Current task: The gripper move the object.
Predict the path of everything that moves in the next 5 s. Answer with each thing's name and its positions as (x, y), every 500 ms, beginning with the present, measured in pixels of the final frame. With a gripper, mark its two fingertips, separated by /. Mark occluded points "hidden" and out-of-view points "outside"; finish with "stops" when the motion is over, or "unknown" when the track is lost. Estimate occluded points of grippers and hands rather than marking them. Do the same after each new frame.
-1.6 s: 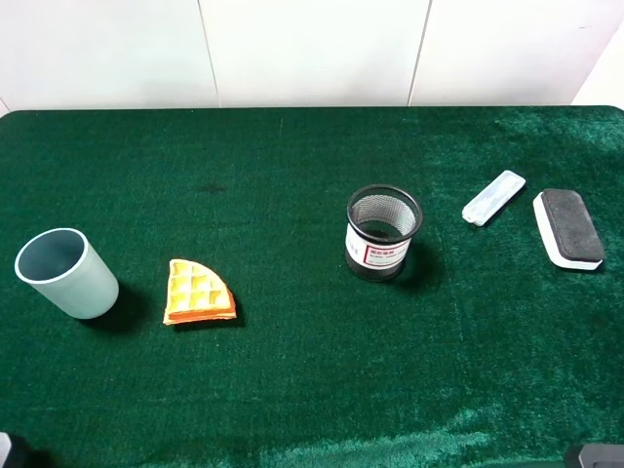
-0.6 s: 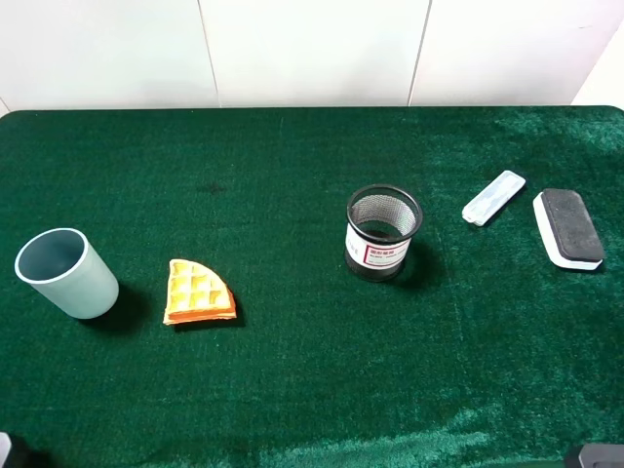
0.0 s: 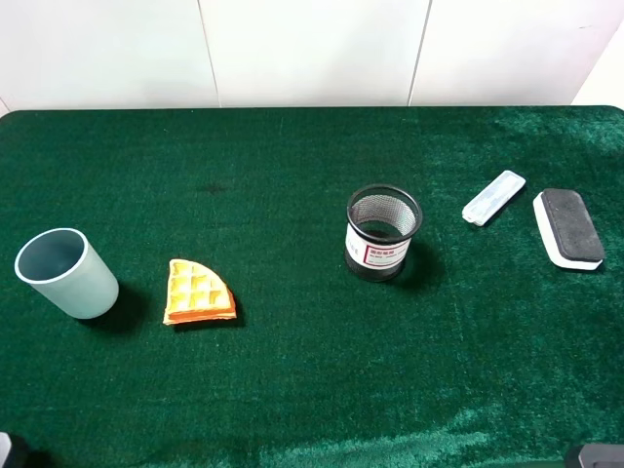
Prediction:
black robot gripper: outside outside outside (569, 137)/(622, 141) (557, 165)/(618, 167) (545, 193)/(612, 194) (534, 218)/(606, 218) (534, 229)/(600, 228) (534, 239)/(593, 237) stops

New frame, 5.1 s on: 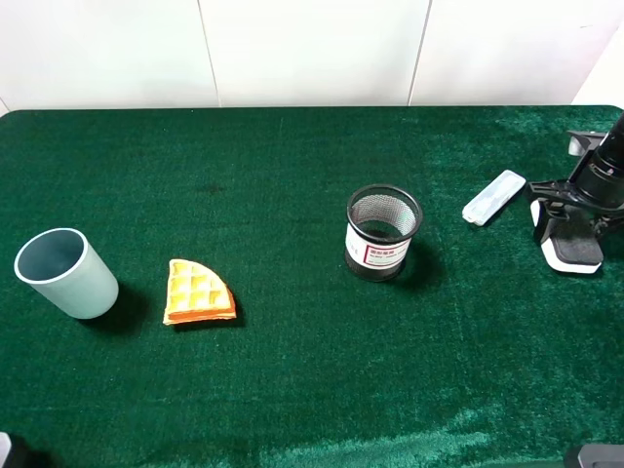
black and white board eraser: (567, 232) (590, 206) (612, 180) (603, 162) (539, 165) (466, 156) (393, 141) (320, 126) (291, 144) (290, 168) (293, 187)
black robot gripper: (538, 243)/(591, 241) (555, 216)/(606, 215) (571, 189)/(620, 189) (559, 173)/(622, 174) (499, 181)/(571, 178) (427, 172)/(497, 168) (355, 155)/(422, 153) (282, 138)/(347, 137) (260, 148)/(315, 154) (262, 170)/(312, 177) (267, 189)/(315, 195)

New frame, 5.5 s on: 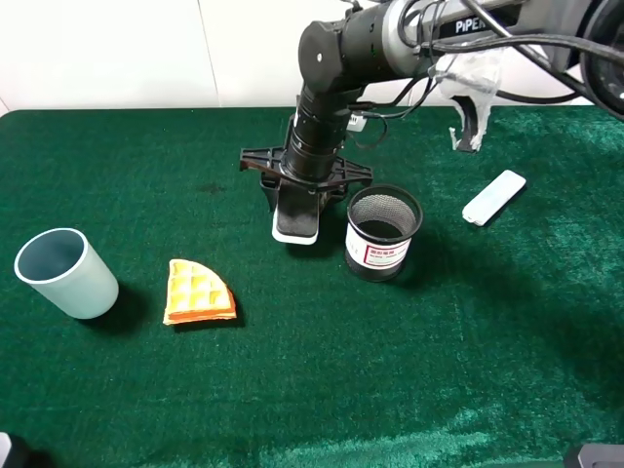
black robot gripper: (272, 210)/(319, 214) (273, 214)/(320, 218) (265, 215)/(326, 218) (258, 184)/(330, 186) (253, 134)/(330, 131) (268, 77)/(353, 68) (341, 48)/(439, 25) (435, 48)/(557, 16) (545, 110)/(622, 76) (618, 146)/(622, 127) outside

